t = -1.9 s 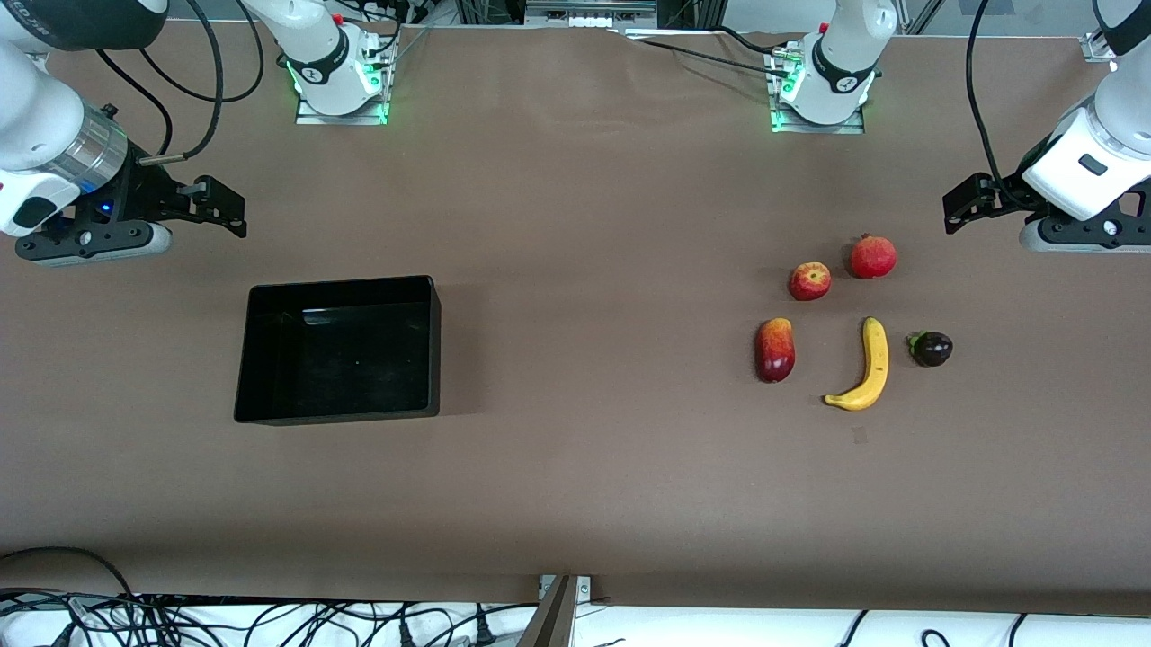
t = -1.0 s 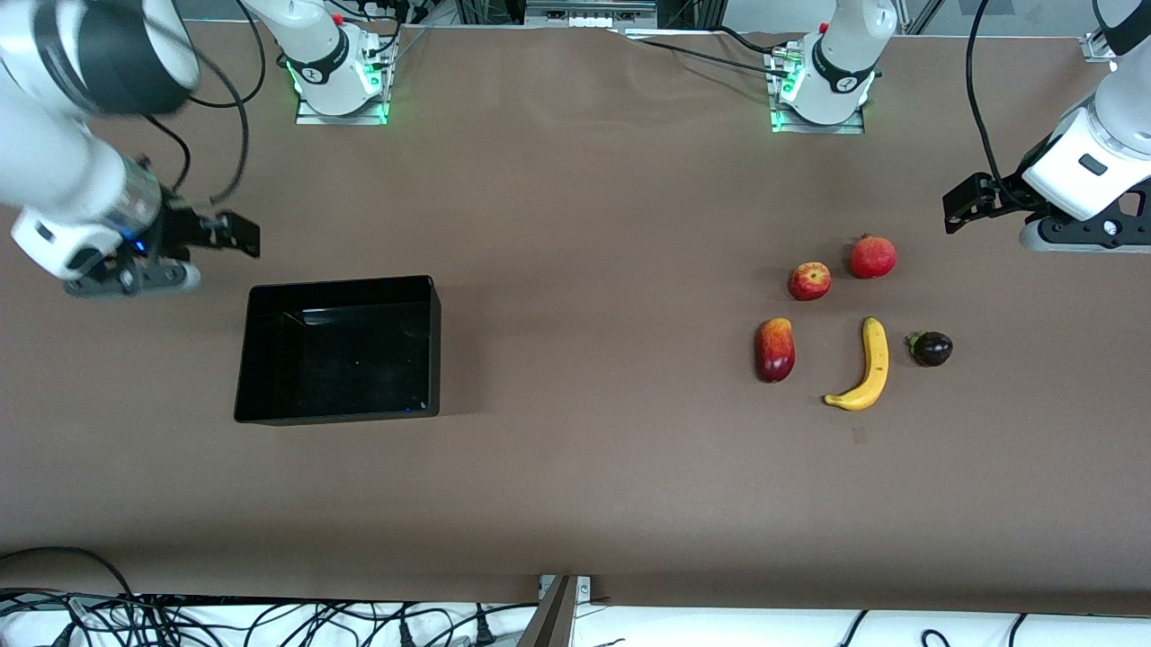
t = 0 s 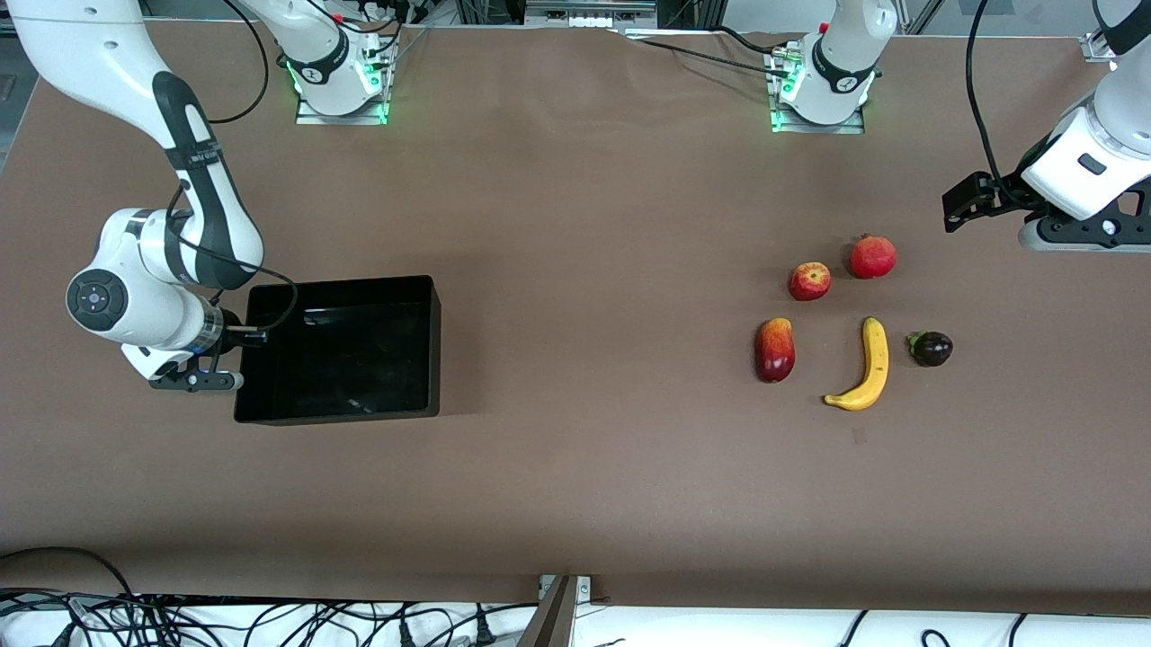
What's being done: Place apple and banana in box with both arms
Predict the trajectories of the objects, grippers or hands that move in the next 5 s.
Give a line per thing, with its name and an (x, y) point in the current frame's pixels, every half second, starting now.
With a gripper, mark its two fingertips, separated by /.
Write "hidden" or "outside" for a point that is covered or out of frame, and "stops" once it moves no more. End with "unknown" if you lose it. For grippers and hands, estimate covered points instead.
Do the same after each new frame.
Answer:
black box: (338, 349) (340, 353) (364, 353) (463, 340) (590, 325) (650, 315) (662, 314) stops
robot's left gripper: (949, 226)/(1023, 227) (949, 226)/(1023, 227) (950, 226)/(1023, 227) (950, 226)/(1023, 227) (948, 225)/(1022, 226) (902, 237)/(966, 241) (836, 269)/(892, 272) (801, 276)/(850, 278) (791, 284)/(837, 286) (788, 285)/(820, 286) (793, 286)/(831, 288)
robot's right gripper: (231, 343)/(279, 344) (248, 345)/(266, 345) (275, 347)/(277, 347) (368, 338)/(370, 338) (505, 309)/(507, 309) (567, 298)/(569, 298) (572, 302)/(574, 302) (543, 311)/(574, 311) (370, 292)/(432, 292) (220, 217)/(286, 212) (187, 207)/(253, 201)

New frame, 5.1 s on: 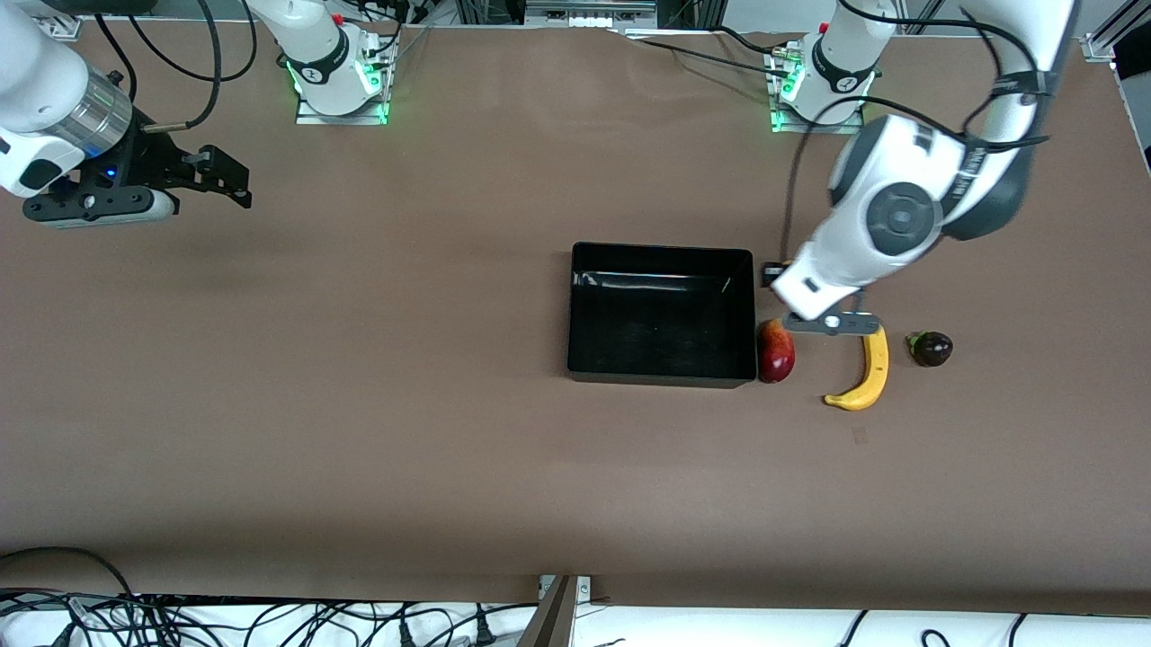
yellow banana: (865, 367) (865, 367) (865, 367) (865, 367) (865, 367) (865, 367) (865, 367) (862, 363) (828, 343) (680, 306) (633, 310)
robot's left gripper: (774, 286)/(812, 287) (688, 292)/(721, 291) (674, 291)/(706, 290) (676, 297)/(724, 295) (814, 327)/(871, 330) (853, 366)/(901, 384) (854, 364)/(892, 380) (867, 369)/(883, 376) (832, 345)/(851, 351) (677, 308)/(695, 307) (633, 310)/(650, 309)
robot's right gripper: (180, 209)/(246, 203) (165, 215)/(234, 210) (154, 217)/(225, 213) (140, 219)/(214, 215) stops

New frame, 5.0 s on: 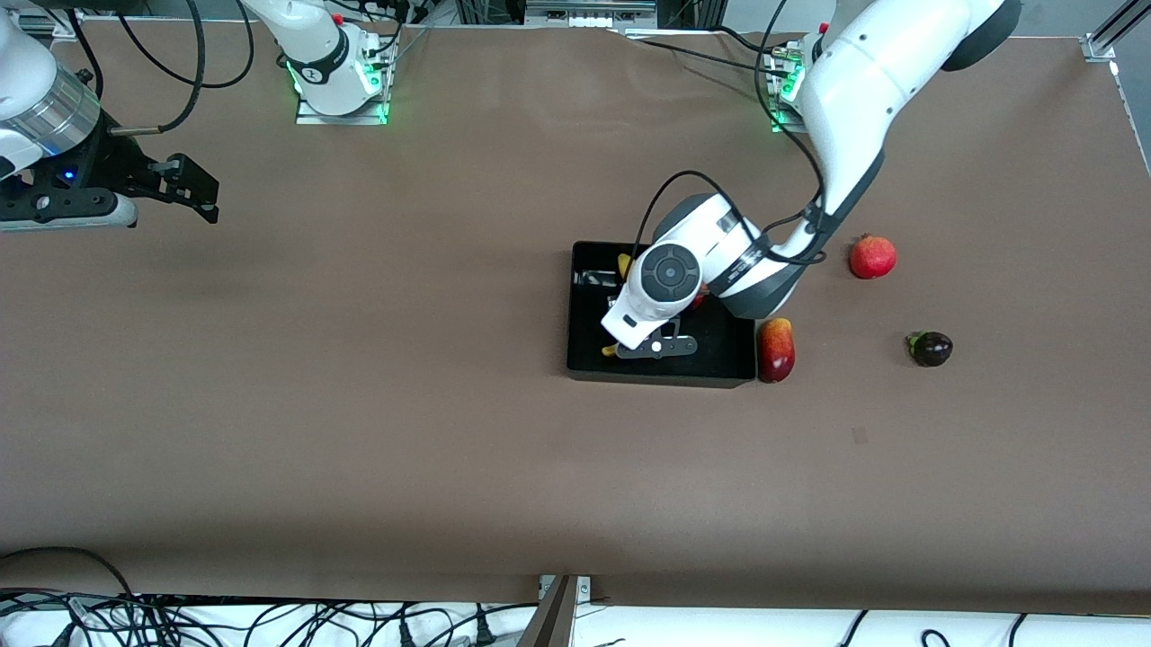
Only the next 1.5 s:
robot's left gripper: (634, 309)/(651, 308) (629, 321)/(664, 317) (728, 318)/(788, 314) (866, 276)/(936, 281)

